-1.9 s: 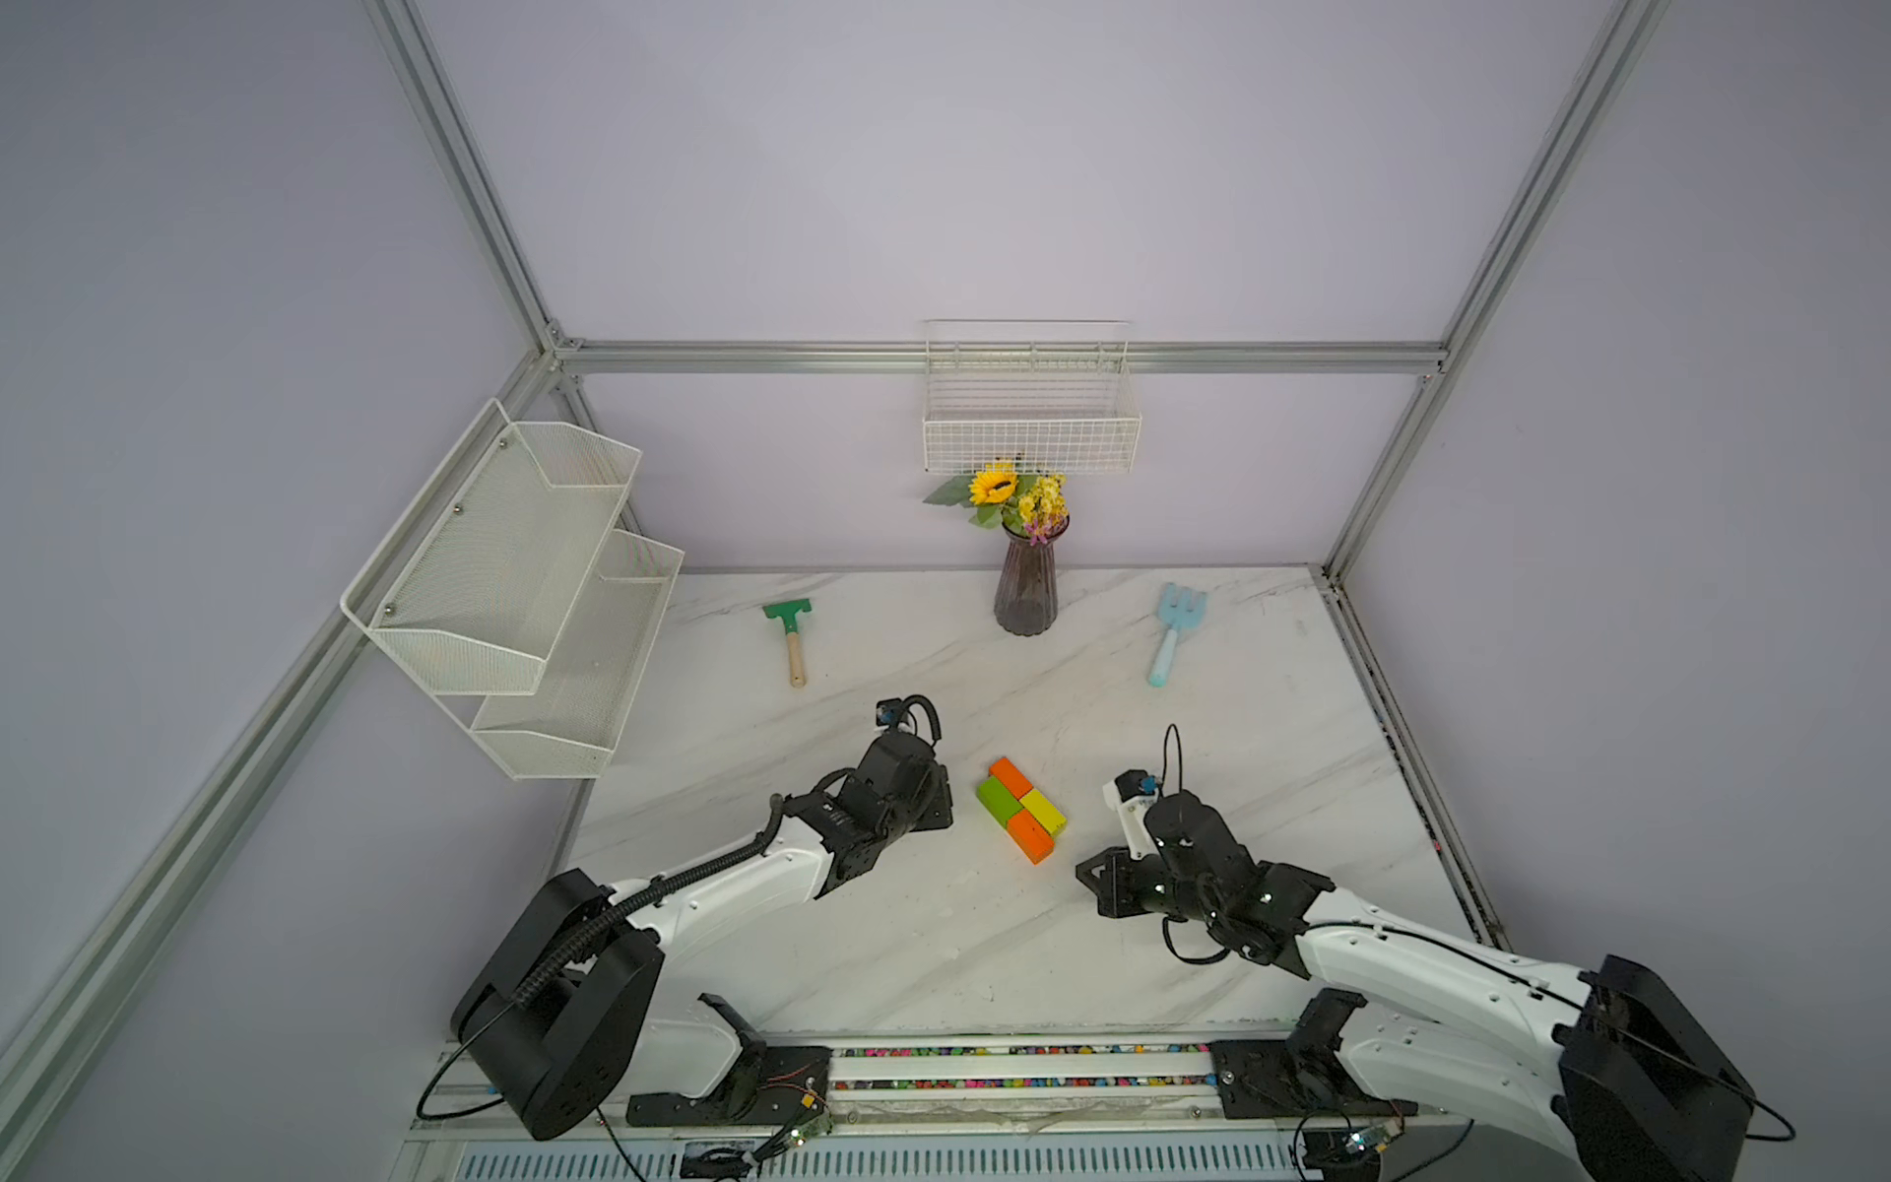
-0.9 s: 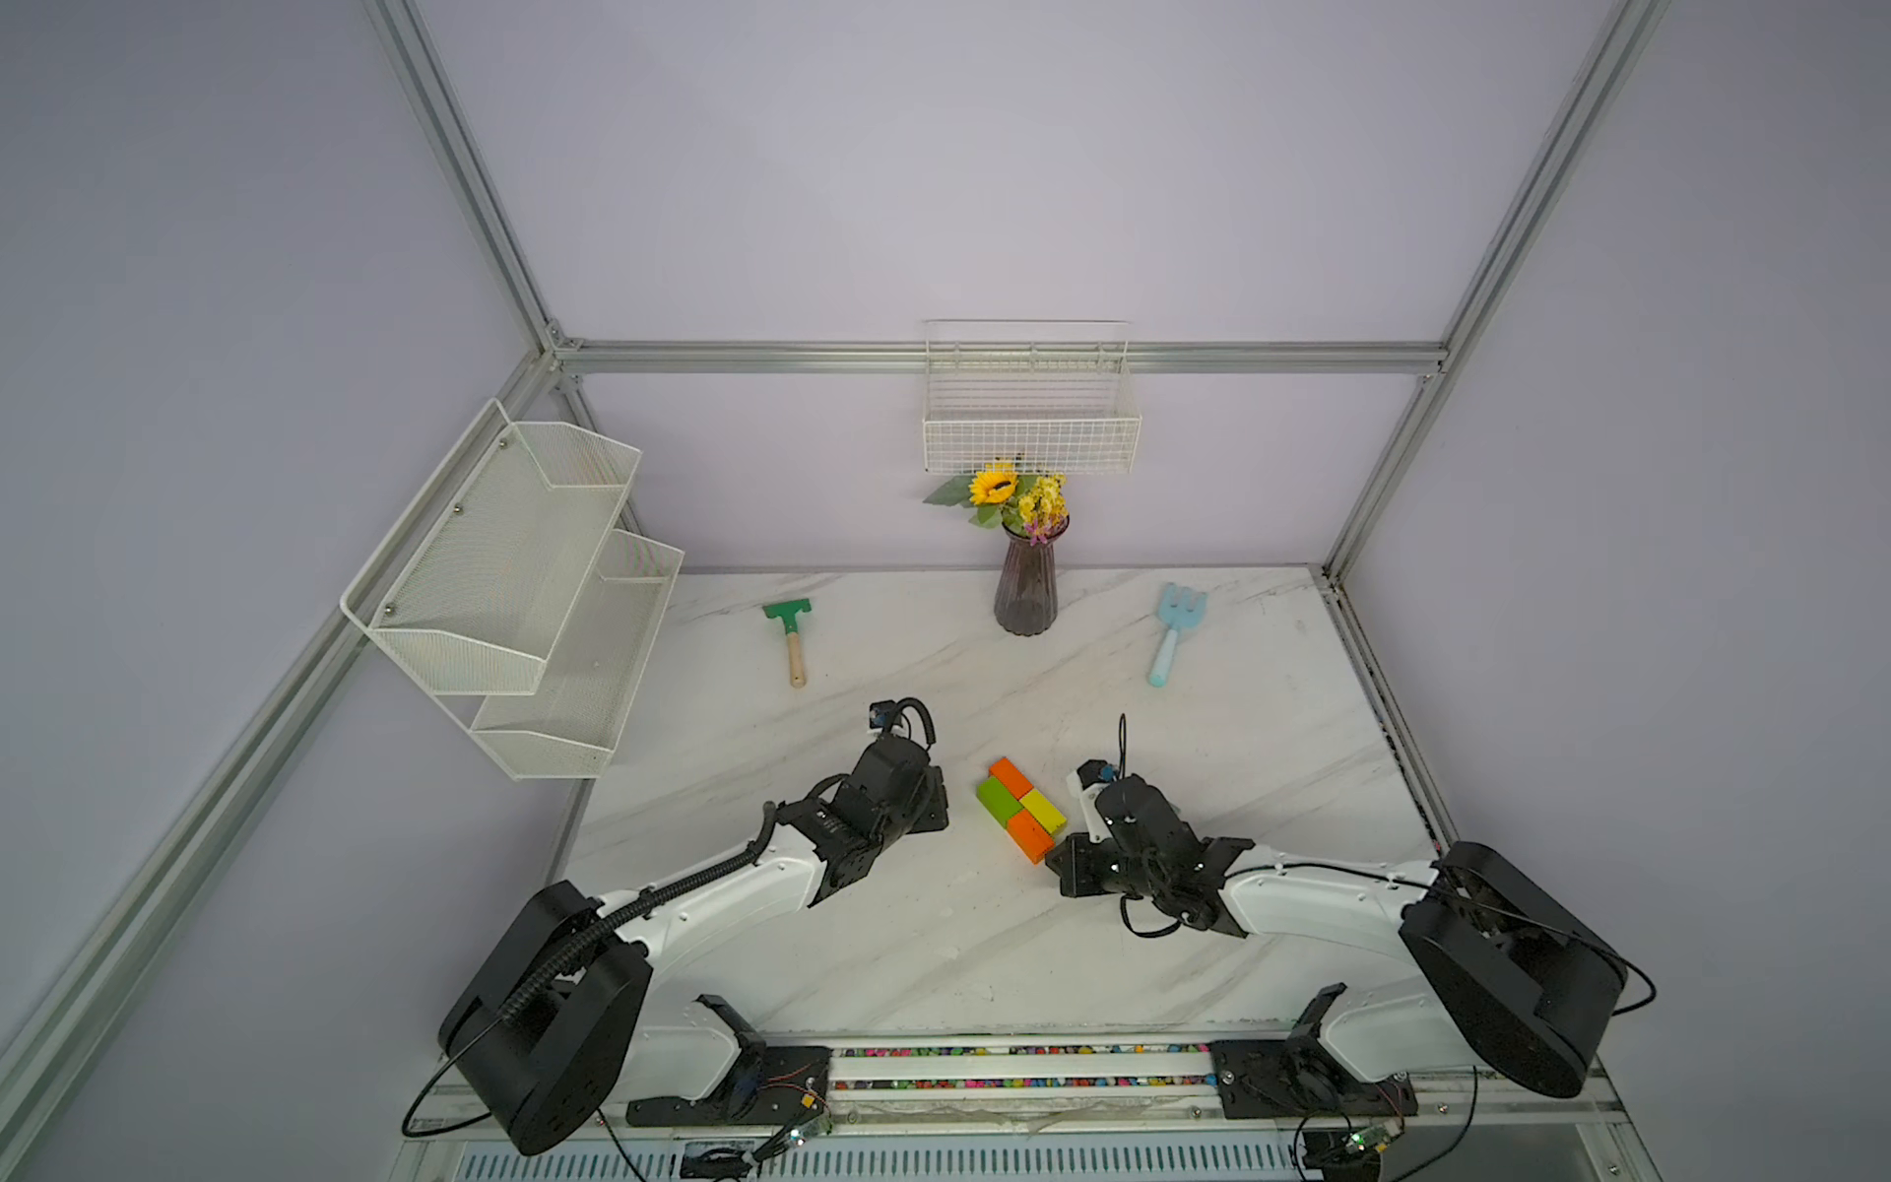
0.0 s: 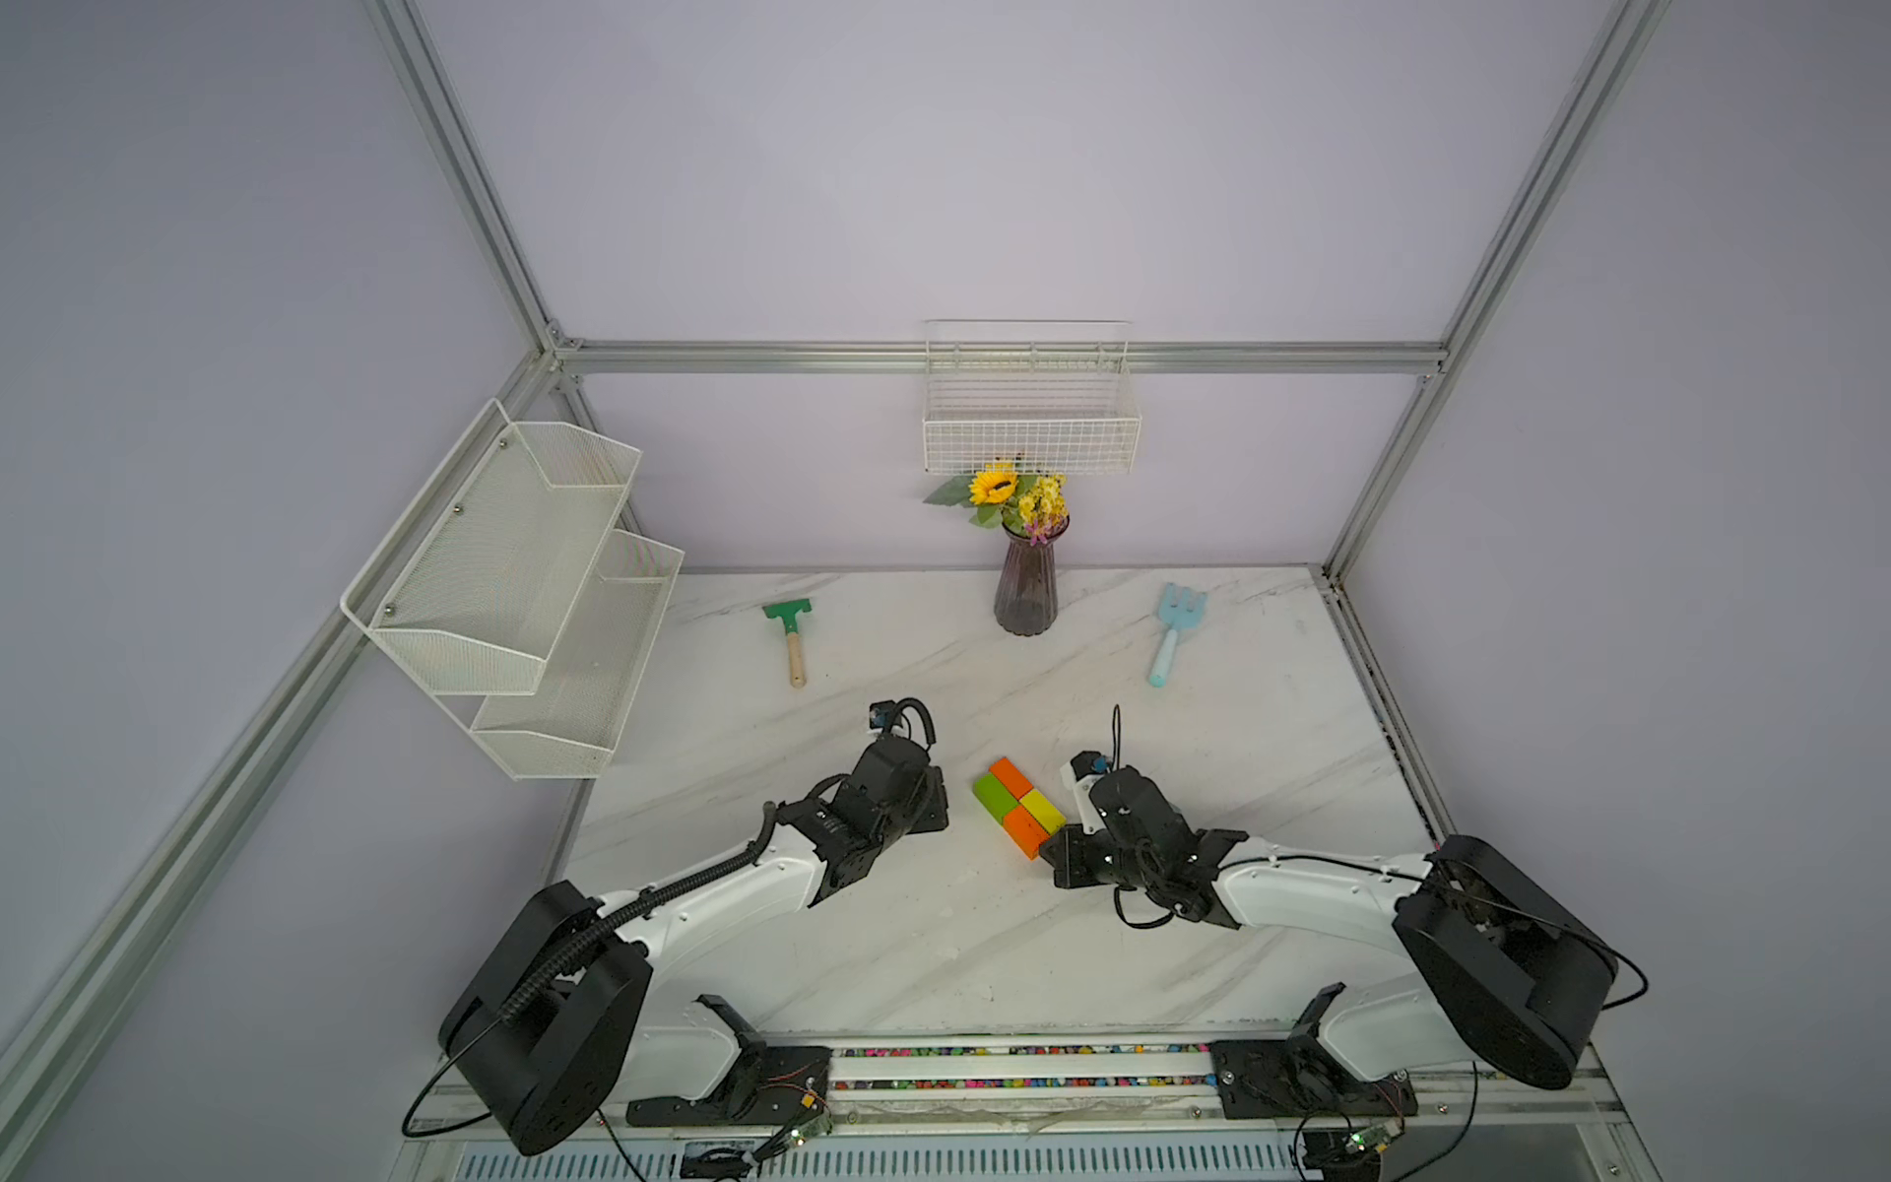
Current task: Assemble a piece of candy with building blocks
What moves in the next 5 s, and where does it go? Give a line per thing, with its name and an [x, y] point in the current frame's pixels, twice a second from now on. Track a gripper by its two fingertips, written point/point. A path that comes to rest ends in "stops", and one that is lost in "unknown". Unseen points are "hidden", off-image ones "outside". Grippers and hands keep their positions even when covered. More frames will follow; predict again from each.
robot's left gripper: [929, 785]/[930, 785] [928, 786]/[930, 786] [928, 788]/[930, 788] [894, 785]/[917, 780] [836, 806]/[879, 785] [825, 809]/[867, 786] [825, 811]/[867, 788] [827, 812]/[868, 789] [830, 817]/[871, 794] [835, 818]/[876, 795] [878, 813]/[887, 808]
robot's right gripper: [1041, 851]/[1042, 851] [1040, 849]/[1041, 849] [1039, 847]/[1040, 846] [1009, 799]/[1021, 796] [922, 755]/[945, 747] [918, 779]/[947, 775] [915, 796]/[946, 793] [912, 790]/[944, 786] [920, 799]/[949, 796] [916, 779]/[938, 777] [939, 735]/[954, 735]

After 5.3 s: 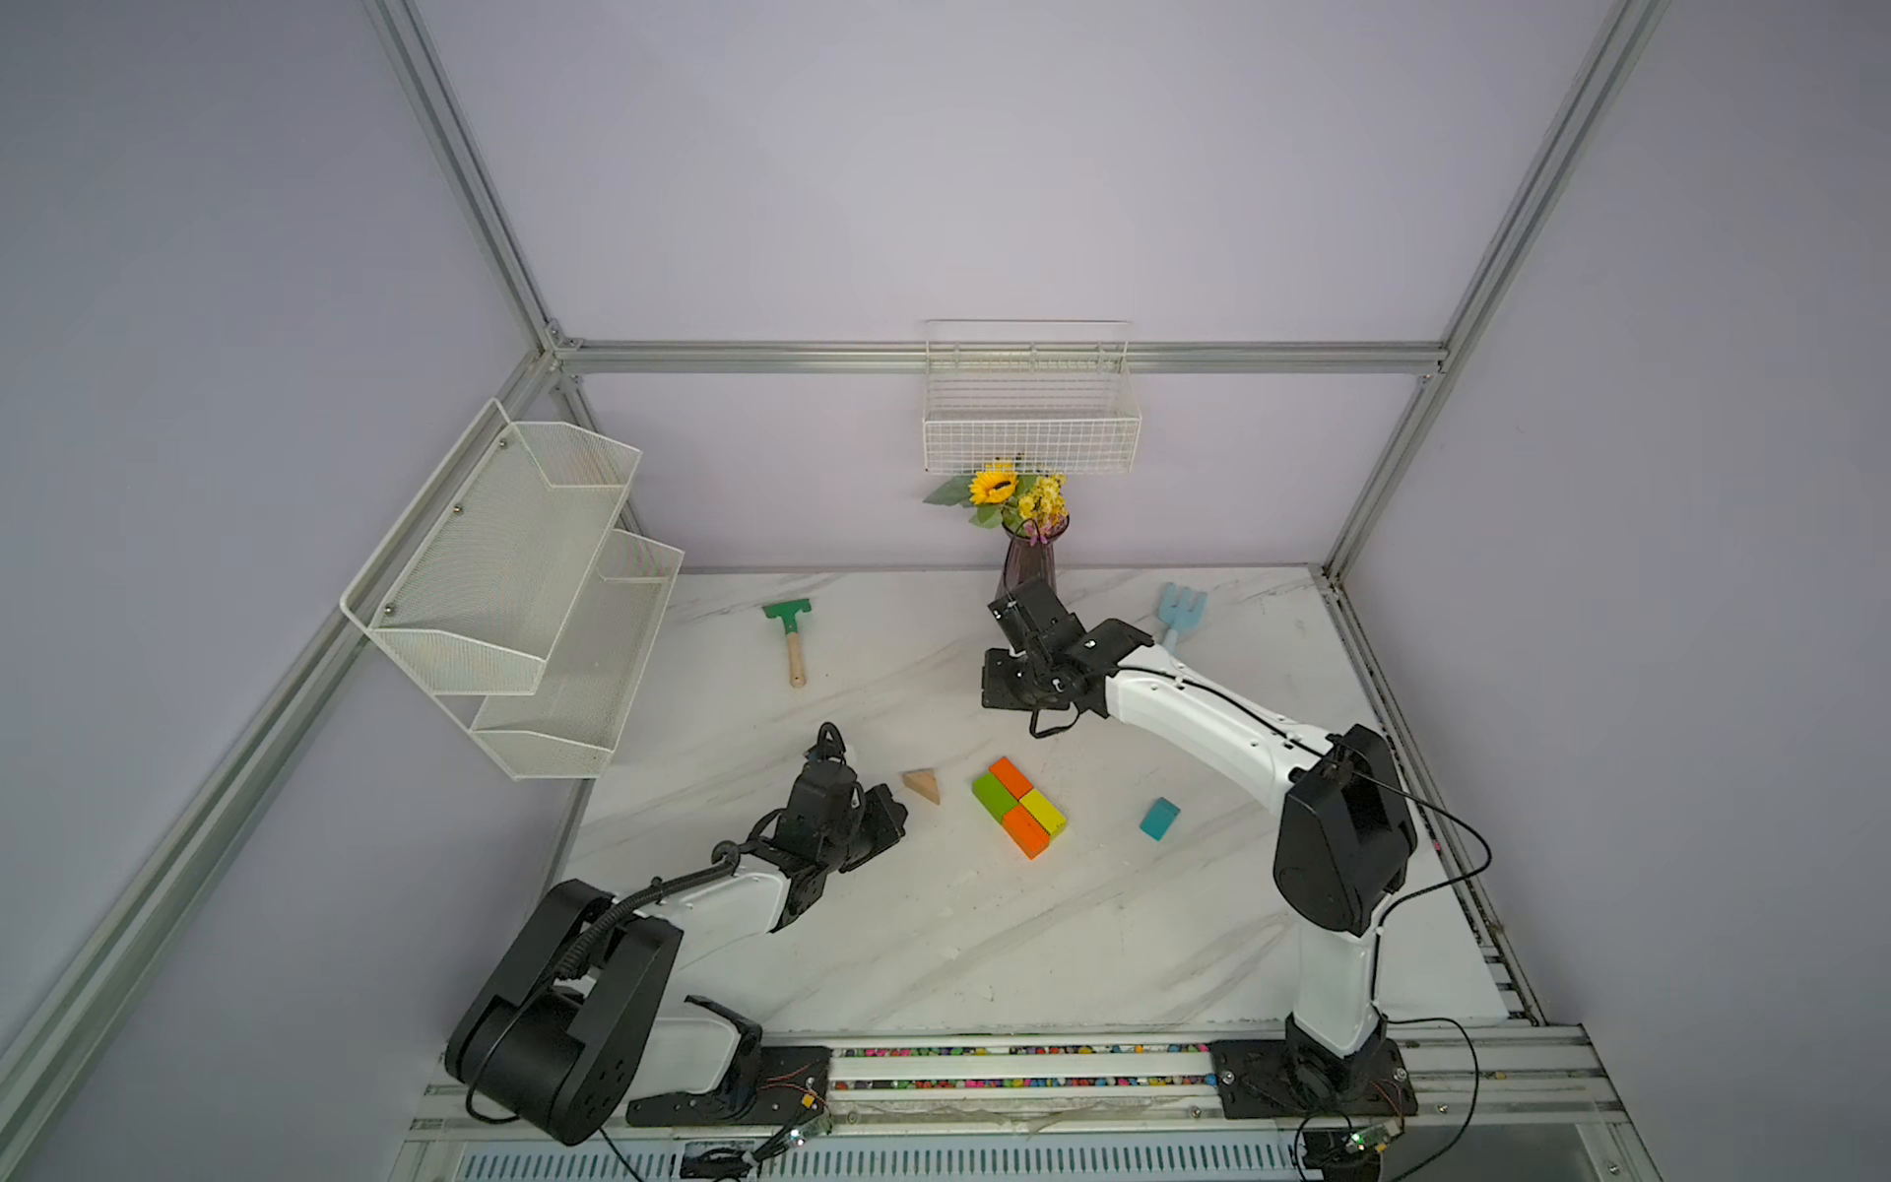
tan wooden triangular block: [922, 783] [929, 777] [932, 766] [934, 762] [933, 762] [931, 759] [931, 759] [934, 759] [945, 756] [960, 762] [960, 762]
robot's left gripper: [904, 812]/[905, 811] [938, 781]/[939, 780] [938, 761]/[939, 760] [916, 791]/[917, 791] [927, 780]/[928, 779] [917, 777]/[918, 776] [910, 773]/[911, 773] [925, 757]/[927, 756] [943, 737]/[944, 736] [960, 742]/[962, 742] [924, 707]/[928, 706]
robot's right gripper: [994, 689]/[996, 689] [1024, 725]/[1025, 725] [1017, 720]/[1019, 720] [974, 728]/[976, 728] [945, 747]/[946, 747] [942, 753]/[944, 752] [942, 745]/[944, 745] [937, 758]/[939, 758] [961, 714]/[963, 713] [1006, 701]/[1008, 701] [1016, 718]/[1017, 717]

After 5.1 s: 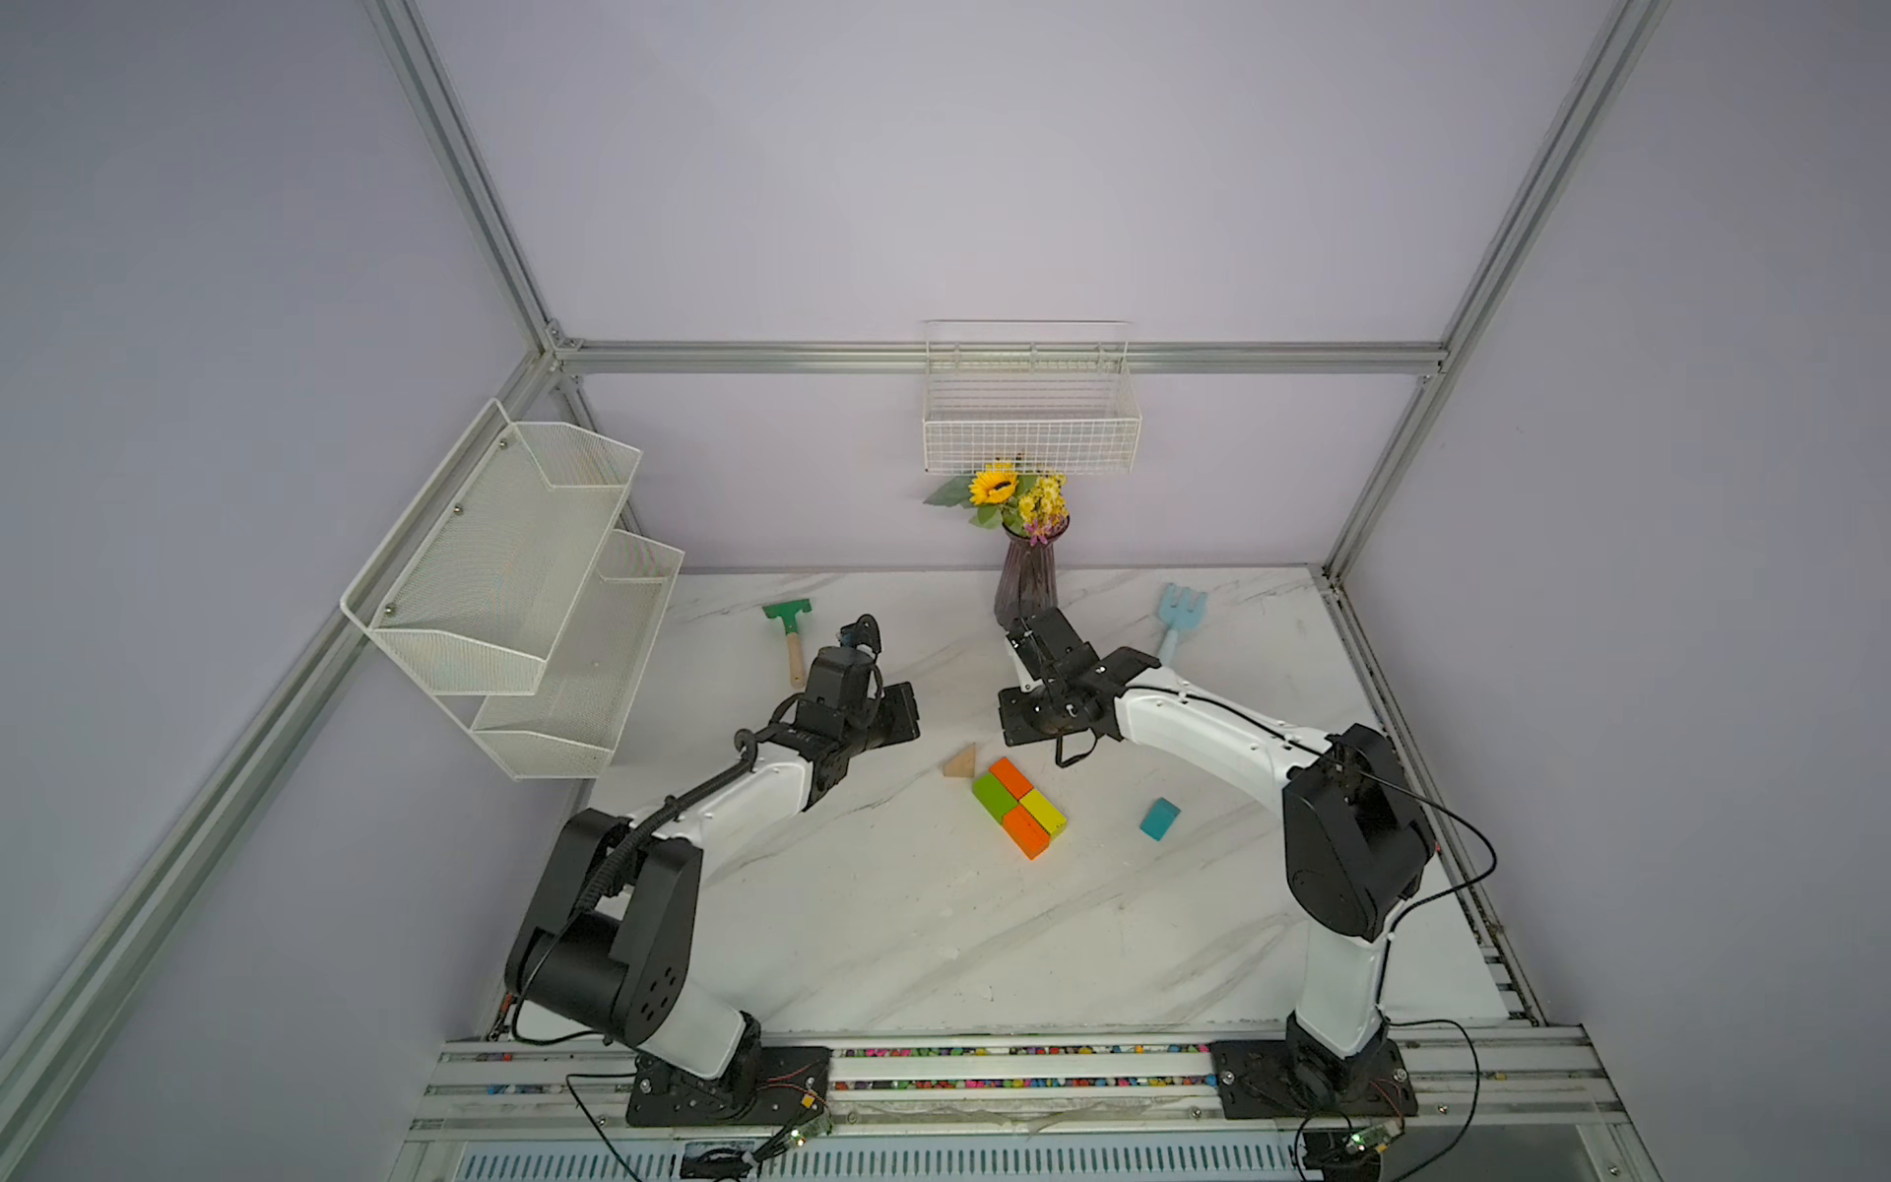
robot's left gripper: [914, 706]/[916, 706] [922, 770]/[931, 768] [933, 776]/[946, 773] [943, 763]/[944, 763] [942, 759]/[943, 759] [951, 761]/[953, 761] [950, 765]/[952, 765] [950, 765]/[952, 765] [932, 739]/[945, 739] [902, 696]/[943, 719] [950, 719]/[964, 762]
robot's right gripper: [1014, 719]/[1015, 719] [981, 724]/[990, 722] [975, 735]/[985, 733] [965, 730]/[976, 728] [969, 736]/[980, 734] [981, 742]/[988, 741] [982, 734]/[984, 734] [981, 748]/[983, 748] [976, 745]/[984, 743] [989, 688]/[1013, 683] [1083, 631]/[1109, 630]

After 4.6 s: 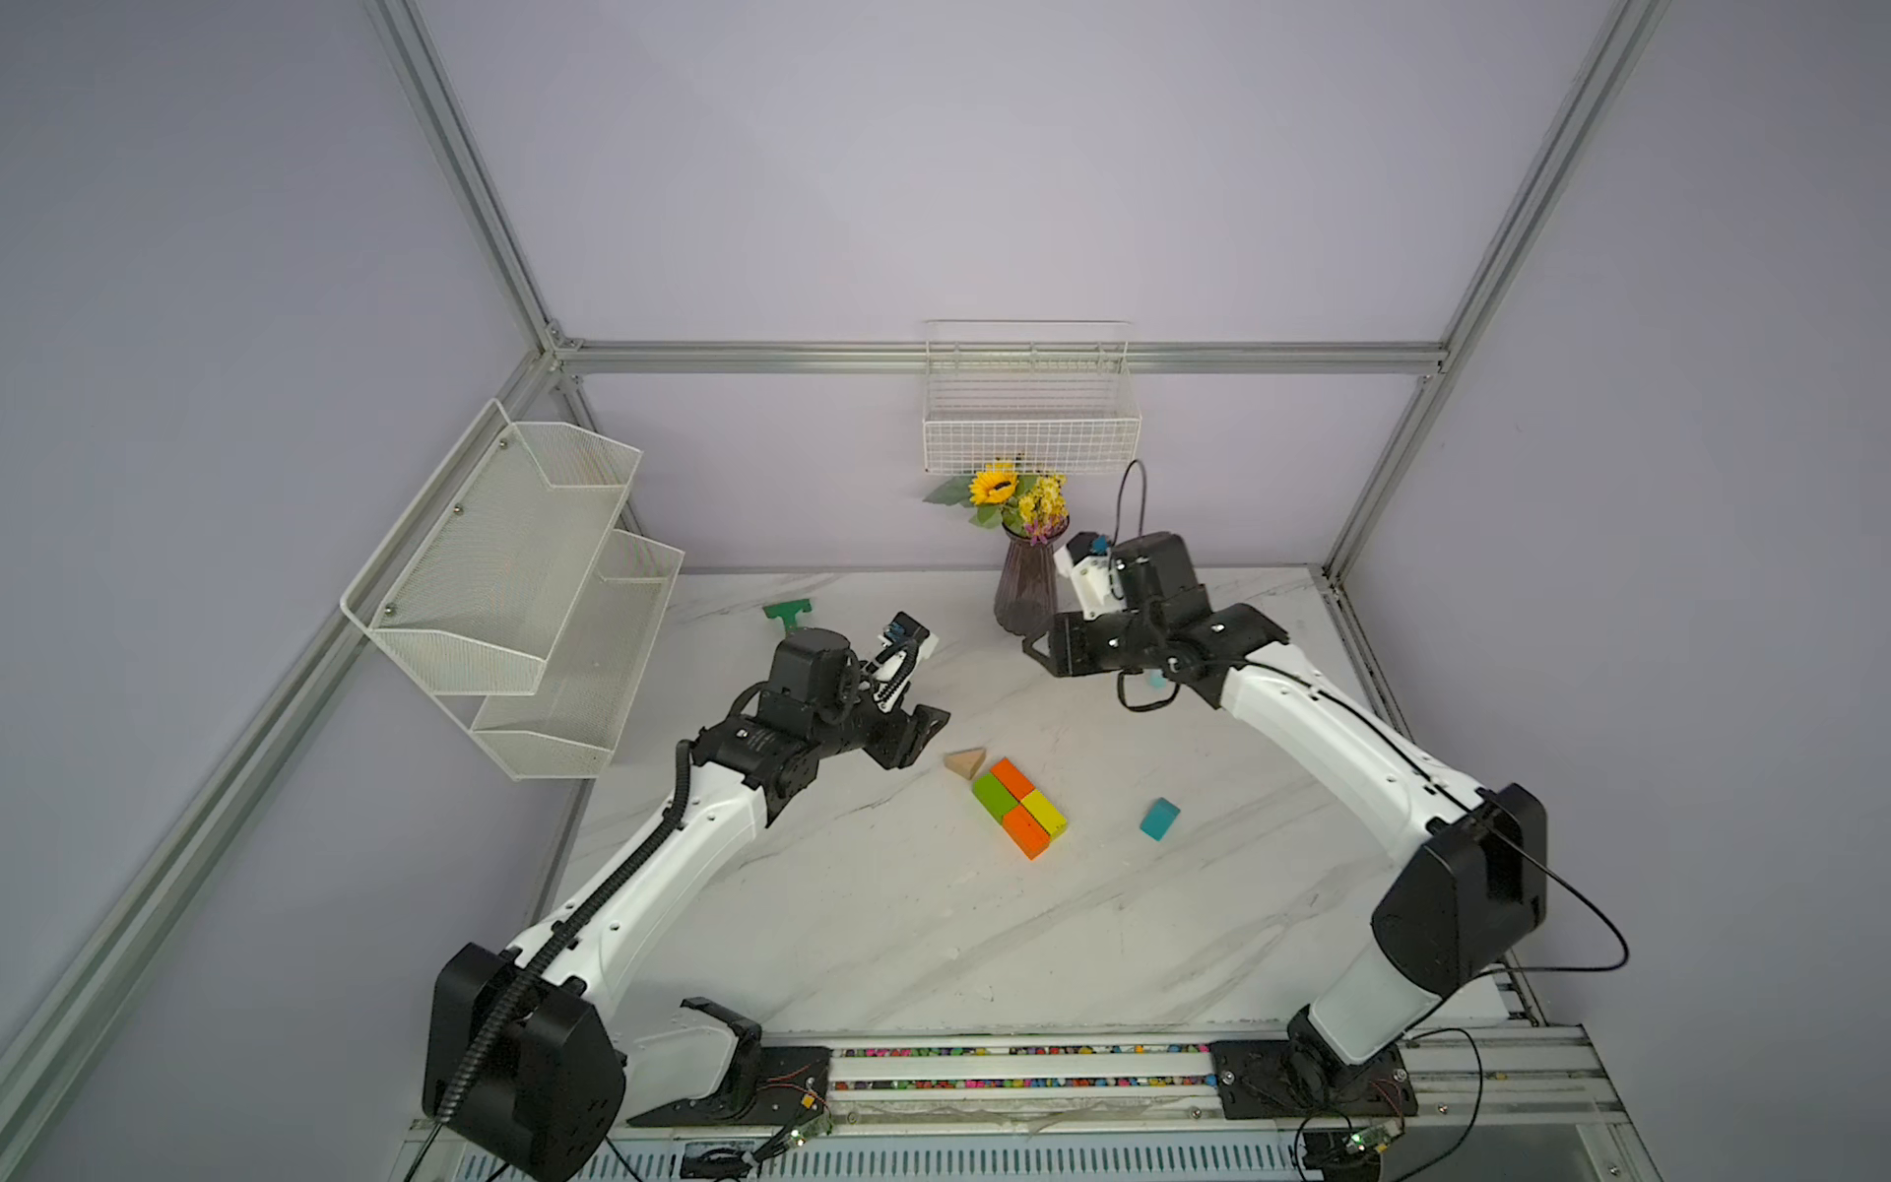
robot's left gripper: [911, 687]/[948, 718] [950, 735]/[960, 780] [949, 759]/[953, 799] [950, 747]/[954, 780] [951, 738]/[952, 771] [953, 735]/[954, 769] [967, 745]/[967, 778] [966, 753]/[965, 773] [962, 761]/[962, 770] stops
robot's right gripper: [1021, 647]/[1045, 645] [1096, 640]/[1123, 639] [1119, 665]/[1147, 667] [1124, 664]/[1152, 665] [1123, 669]/[1151, 671] [1121, 672]/[1148, 674] [1120, 684]/[1147, 686] stops

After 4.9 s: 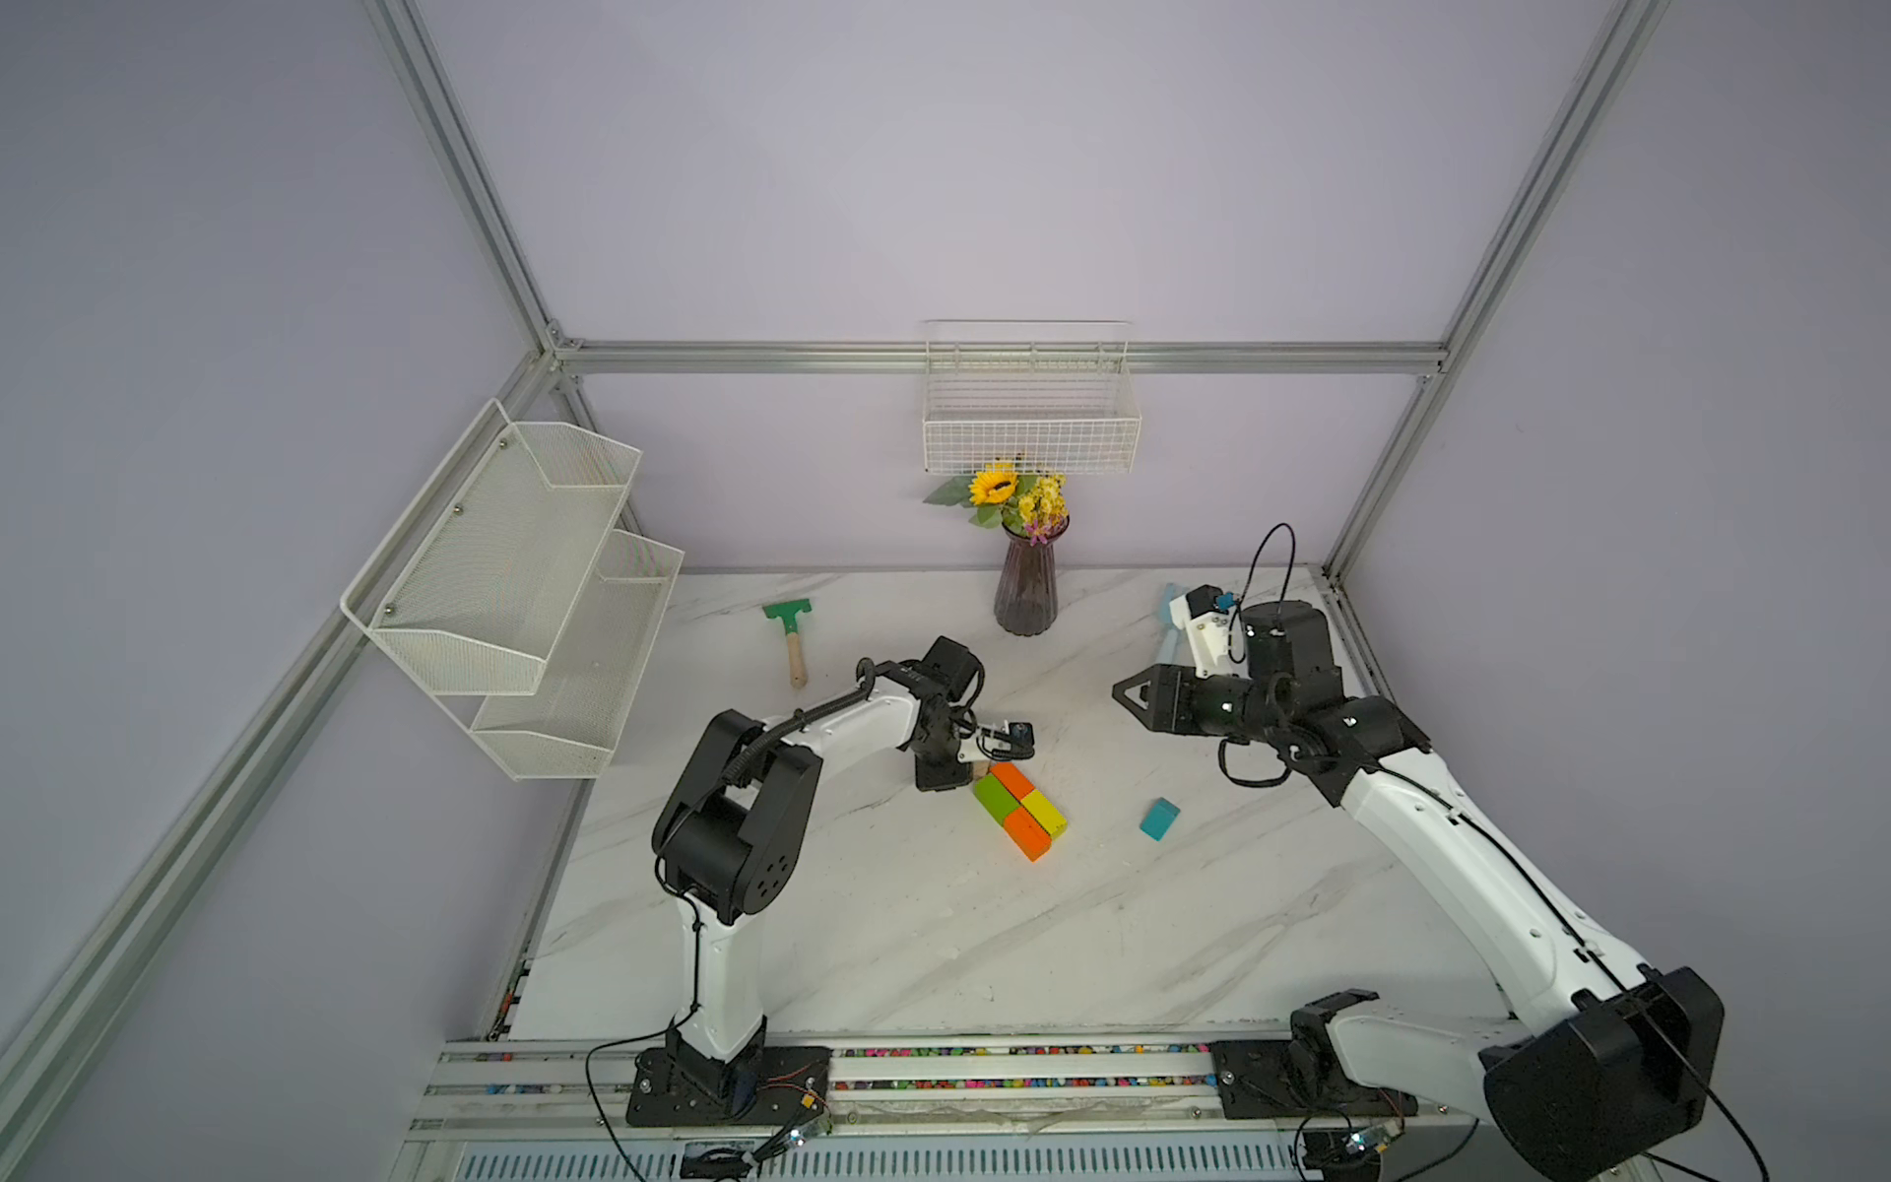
robot's left gripper: [963, 769]/[963, 778] [963, 761]/[963, 769] [962, 761]/[964, 771] [964, 759]/[967, 774] [938, 668]/[945, 678] [924, 694]/[926, 695] [924, 706]/[930, 708] [924, 714]/[929, 715] [921, 721]/[927, 722] stops
robot's right gripper: [1114, 690]/[1140, 693] [1113, 691]/[1138, 694] [1112, 693]/[1138, 695] [1111, 699]/[1137, 702] [1128, 760]/[1130, 760] [1084, 875]/[1085, 875] [1064, 886]/[1066, 886] [1036, 854]/[1038, 854] [1046, 838]/[1047, 838] [1154, 759]/[1192, 779] [1150, 810]/[1191, 827]

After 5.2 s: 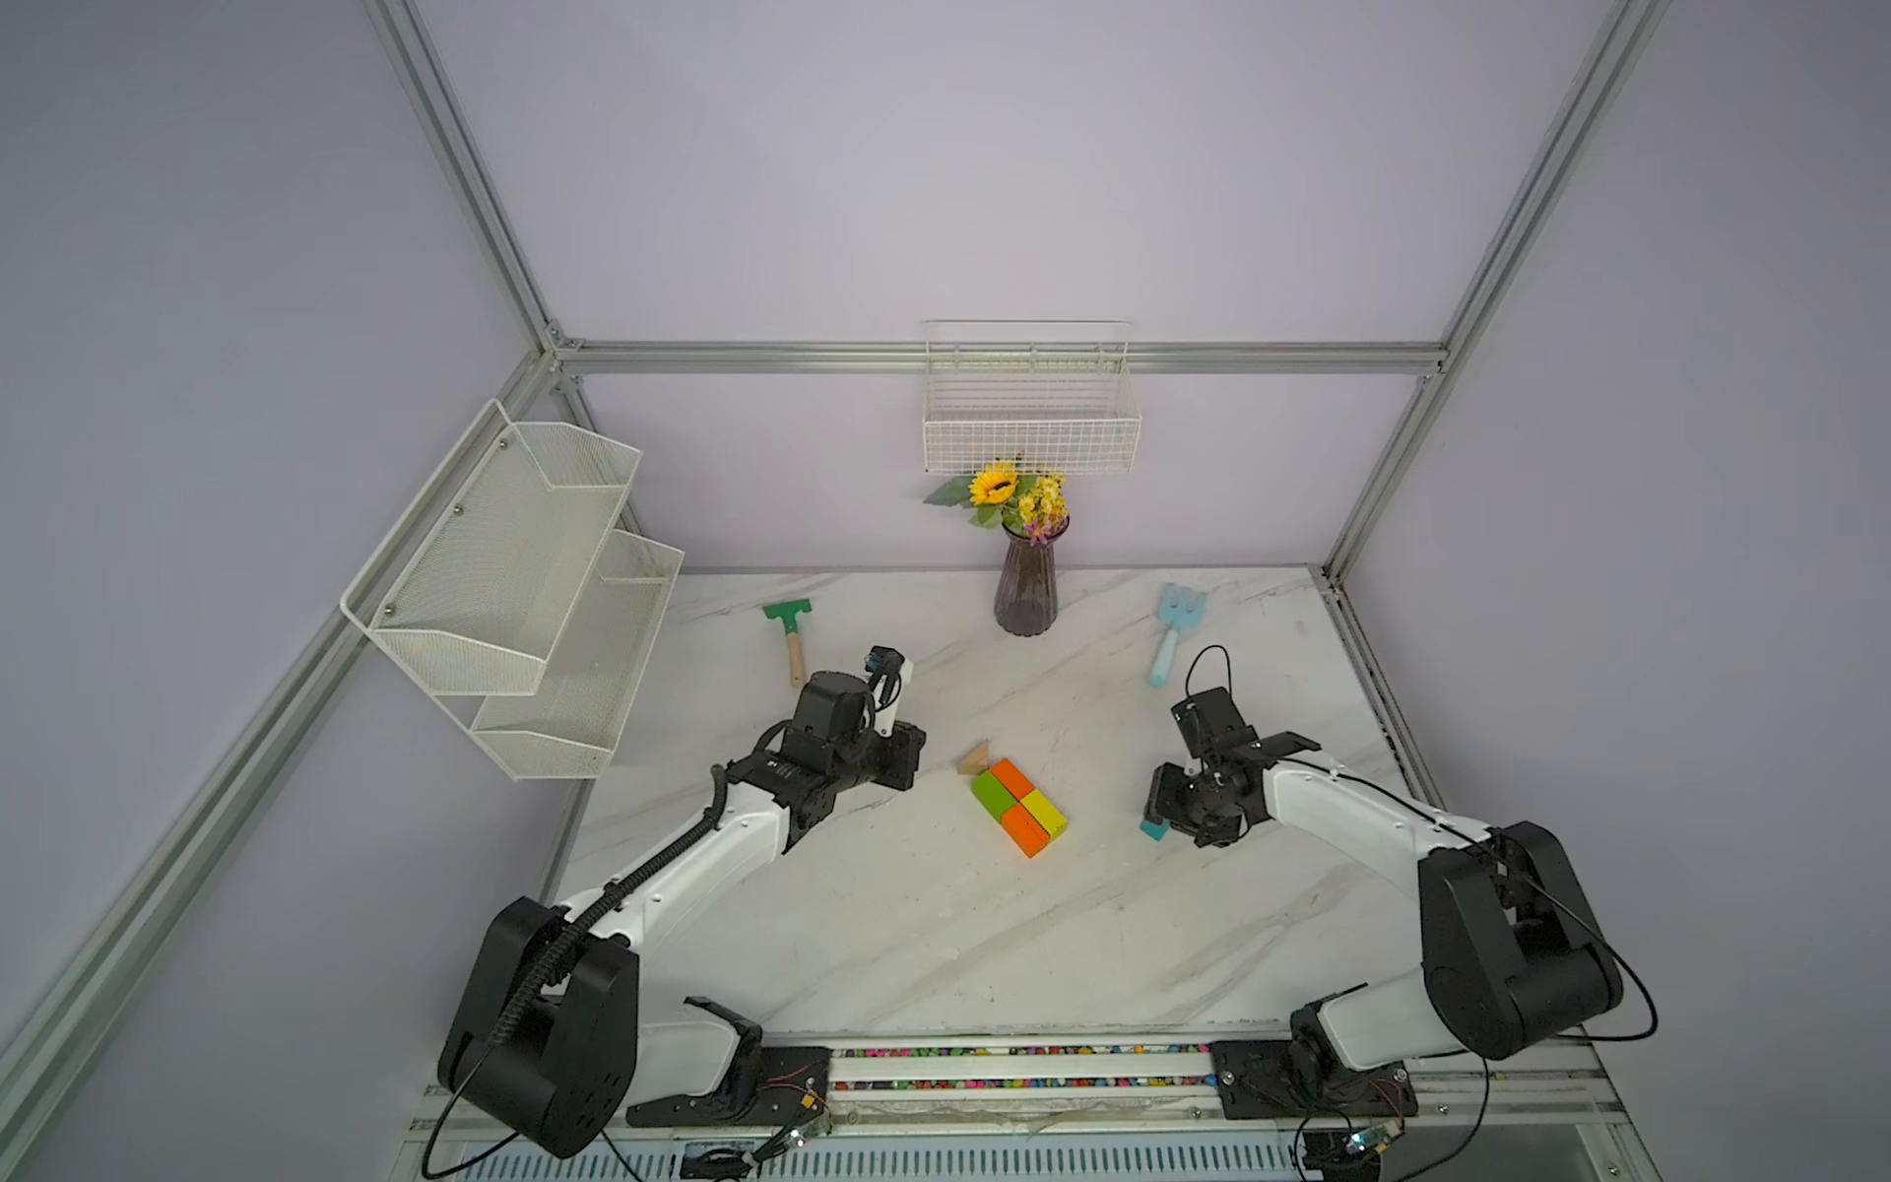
teal block: [1158, 819] [1157, 811] [1153, 789] [1101, 737] [1093, 741] [1088, 745] [1082, 747] [1081, 750] [1081, 754] hidden hidden
robot's left gripper: [916, 735]/[925, 738] [917, 737]/[926, 739] [920, 739]/[929, 741] [951, 714]/[975, 739] [1028, 758]/[1047, 804] [1051, 733]/[1071, 781] [1069, 734]/[1090, 796] [1071, 711]/[1105, 799] [1079, 718]/[1107, 793] [1083, 730]/[1102, 781] [1077, 738]/[1096, 788]
robot's right gripper: [1148, 810]/[1188, 825] [1145, 806]/[1176, 817] [1149, 788]/[1170, 795] [1098, 725]/[1105, 726] [1097, 734]/[1094, 734] [1095, 742]/[1093, 743] stops

